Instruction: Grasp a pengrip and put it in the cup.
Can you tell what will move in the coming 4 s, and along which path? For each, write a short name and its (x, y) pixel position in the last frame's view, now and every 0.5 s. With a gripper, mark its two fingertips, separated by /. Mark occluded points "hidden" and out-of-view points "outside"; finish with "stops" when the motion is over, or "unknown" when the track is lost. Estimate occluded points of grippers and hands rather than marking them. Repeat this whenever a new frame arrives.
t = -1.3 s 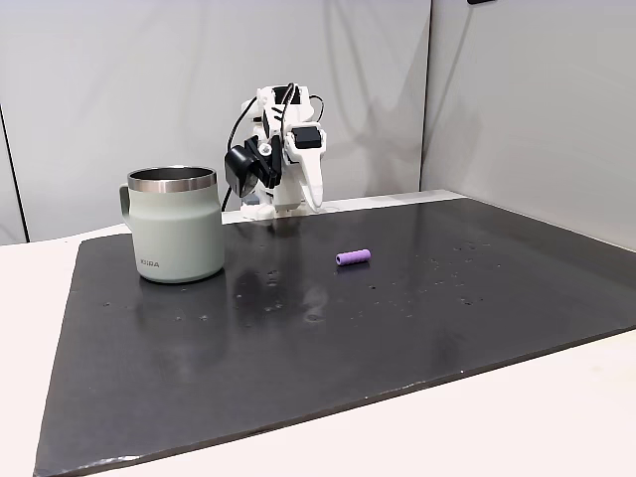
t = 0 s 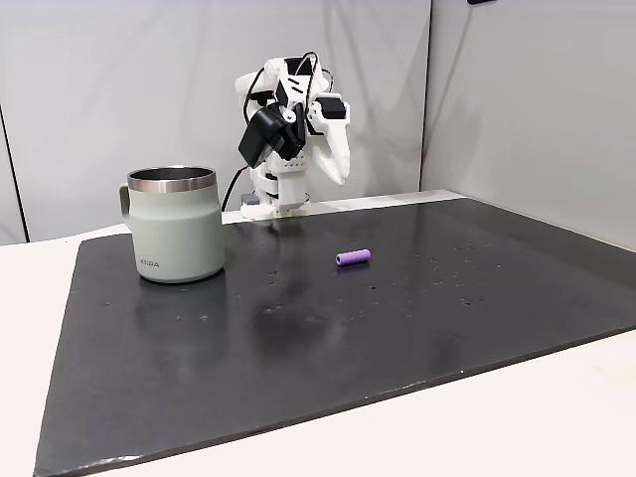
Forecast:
purple pen grip: (353, 257) (353, 257) (353, 257) (353, 257) (350, 255) (341, 223) (287, 192) (232, 161) (178, 130)
white robot gripper: (345, 179)/(342, 184) (351, 203)/(344, 204) (358, 226)/(346, 224) (360, 254)/(346, 245) (354, 261)/(347, 254) (344, 229)/(338, 223) (288, 197)/(286, 192) (231, 165)/(234, 161) (175, 133)/(182, 130)

